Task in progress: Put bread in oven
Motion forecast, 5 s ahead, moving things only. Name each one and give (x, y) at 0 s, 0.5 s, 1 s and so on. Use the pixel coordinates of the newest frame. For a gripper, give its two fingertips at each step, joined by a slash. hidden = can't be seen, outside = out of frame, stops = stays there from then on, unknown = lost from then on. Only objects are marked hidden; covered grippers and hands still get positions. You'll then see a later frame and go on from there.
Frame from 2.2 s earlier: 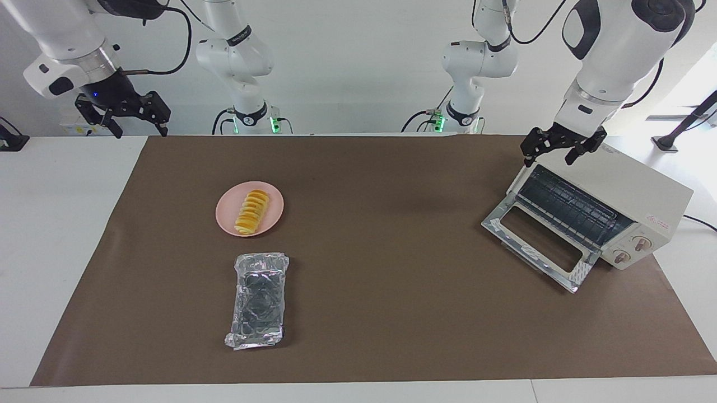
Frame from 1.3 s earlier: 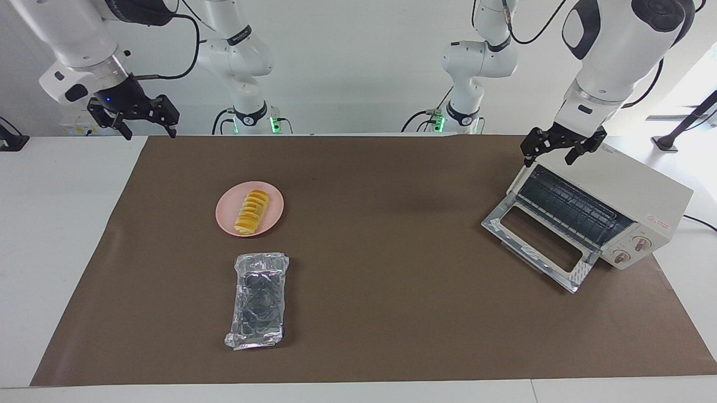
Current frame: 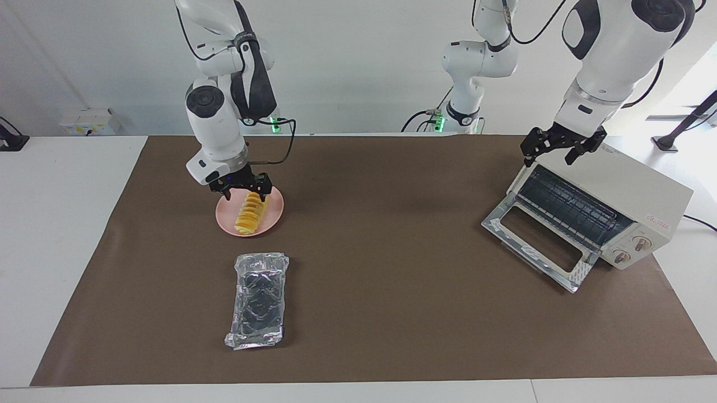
yellow ridged bread: (252, 212) (252, 212) (252, 212) (252, 212) (254, 212) (243, 224) (234, 243) (245, 285) (252, 293) (260, 301) (266, 303)
robot's right gripper: (232, 202)/(263, 204) (231, 212)/(261, 214) (233, 216)/(263, 217) (238, 217)/(260, 217) (252, 218)/(257, 218) (241, 220)/(245, 220) (228, 246)/(232, 245) (239, 288)/(243, 288) (249, 301)/(253, 300) (256, 308)/(260, 307) (251, 306)/(273, 303)

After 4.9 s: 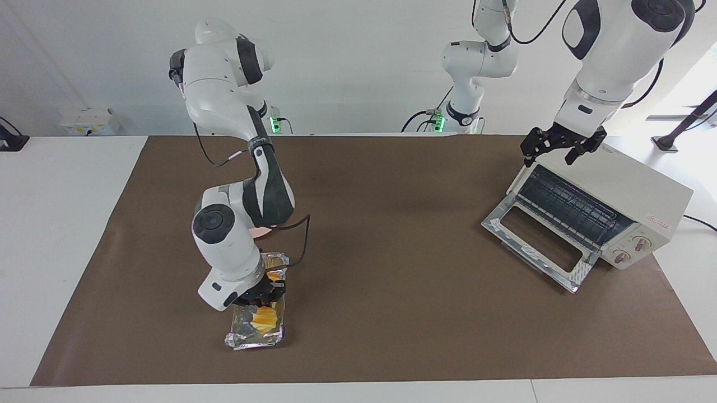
yellow ridged bread: (268, 302) (262, 305) (258, 306) (255, 304) (254, 302) (255, 300) (329, 273) (388, 256) stops
foil tray: (259, 300) (259, 300) (258, 300) (254, 299) (253, 297) (254, 293) (331, 266) (390, 248) stops
robot's left gripper: (530, 164)/(568, 161) (530, 164)/(568, 161) (530, 164)/(568, 161) (530, 164)/(568, 161) (522, 164)/(560, 162) (519, 165)/(557, 163) (519, 164)/(557, 162) (522, 167)/(560, 165) (524, 168)/(562, 166) (524, 170)/(563, 168) (504, 178)/(541, 174)
robot's right gripper: (257, 308)/(272, 305) (235, 298)/(271, 293) (210, 302)/(246, 299) (216, 299)/(236, 298) (228, 304)/(229, 304) (230, 294)/(231, 294) (304, 265)/(305, 265) (366, 249)/(366, 249) (375, 245)/(375, 245) (365, 243)/(382, 243) (325, 243)/(358, 246)

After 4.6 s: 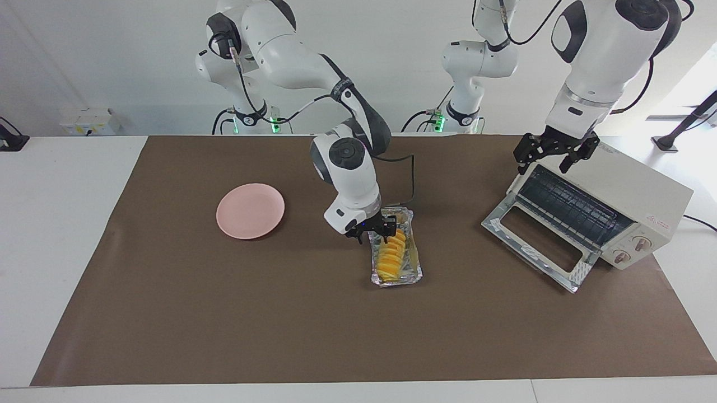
yellow ridged bread: (391, 254) (391, 254) (391, 254) (391, 254) (391, 254) (391, 254) (398, 253) (414, 252) (455, 257) (504, 263) (540, 256)
foil tray: (394, 246) (394, 246) (394, 246) (394, 246) (394, 246) (394, 246) (400, 246) (416, 245) (455, 251) (503, 257) (539, 248)
robot's left gripper: (524, 172)/(563, 169) (493, 181)/(530, 177) (422, 217)/(454, 206) (375, 249)/(406, 239) (361, 250)/(390, 242) (360, 247)/(383, 241) (375, 247)/(376, 247) (397, 247)/(398, 246) (425, 256)/(425, 256) (481, 264)/(481, 263) (526, 251)/(526, 251)
robot's right gripper: (362, 242)/(383, 242) (313, 245)/(346, 249) (241, 251)/(276, 251) (175, 247)/(211, 247) (128, 216)/(168, 214) (111, 169)/(153, 167) (111, 141)/(153, 140) (116, 145)/(157, 145) (115, 149)/(157, 150) (122, 148)/(163, 148) (123, 148)/(165, 147)

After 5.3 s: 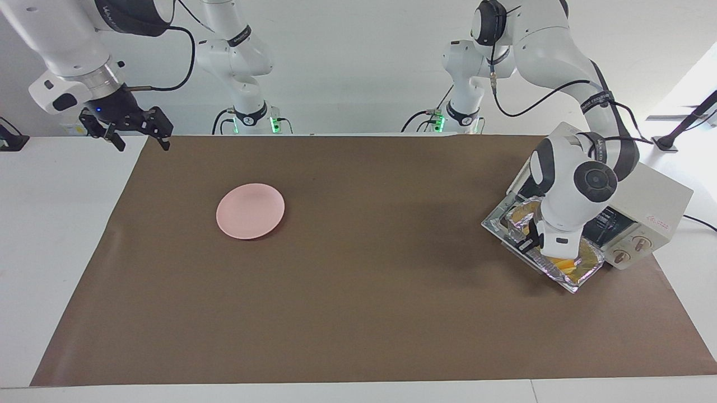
yellow ridged bread: (553, 247) (569, 234) (582, 227) (583, 227) (576, 225) (573, 221) (575, 216) stops
foil tray: (553, 240) (570, 227) (582, 219) (583, 219) (576, 218) (572, 215) (575, 212) stops
robot's left gripper: (535, 239)/(536, 238) (546, 227)/(546, 227) (560, 220)/(561, 220) (559, 220)/(559, 220) (553, 222)/(553, 221) (548, 224)/(549, 223) (551, 222)/(551, 222) (556, 217)/(557, 217) (553, 220)/(559, 213) (553, 226)/(572, 204) (550, 222)/(573, 201)

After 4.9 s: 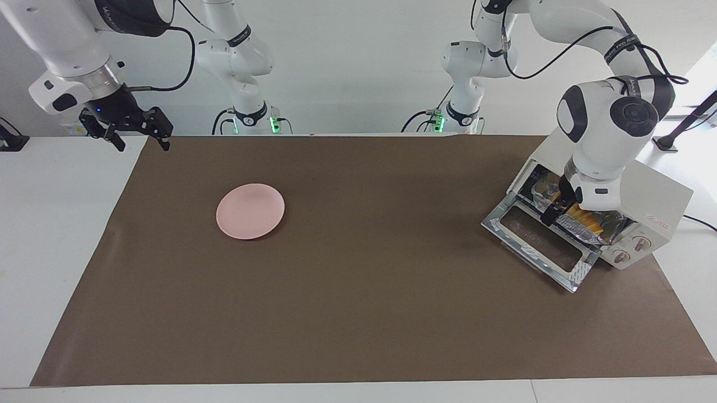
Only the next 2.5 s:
robot's left gripper: (549, 223)/(570, 201) (562, 207)/(594, 195) (556, 174)/(591, 167) (527, 168)/(565, 165) (515, 164)/(552, 162) (513, 160)/(550, 158)

